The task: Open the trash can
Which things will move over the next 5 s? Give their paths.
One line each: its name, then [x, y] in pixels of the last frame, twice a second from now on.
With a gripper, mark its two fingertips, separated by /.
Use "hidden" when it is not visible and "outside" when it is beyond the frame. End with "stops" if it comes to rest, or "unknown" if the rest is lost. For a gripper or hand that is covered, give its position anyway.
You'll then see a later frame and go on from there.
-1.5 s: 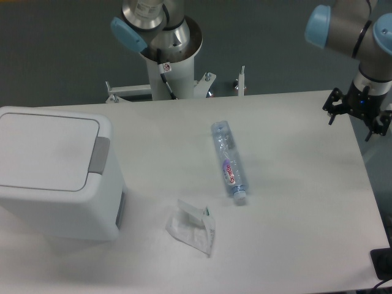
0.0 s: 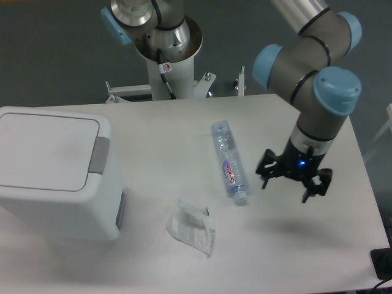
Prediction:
white trash can lid: [45, 151] [45, 151] [45, 151] [45, 151] [45, 151] [45, 151] [40, 149] [17, 138] [4, 132] stops
gripper: [303, 200]/[266, 186] [269, 191]/[230, 180] [206, 181]/[165, 168] [179, 175]/[136, 160] [159, 171]/[116, 156] [145, 171]/[103, 155] [146, 172]/[105, 156] [147, 173]/[106, 157] [169, 173]/[126, 158] [258, 174]/[215, 168] [288, 165]/[248, 161]

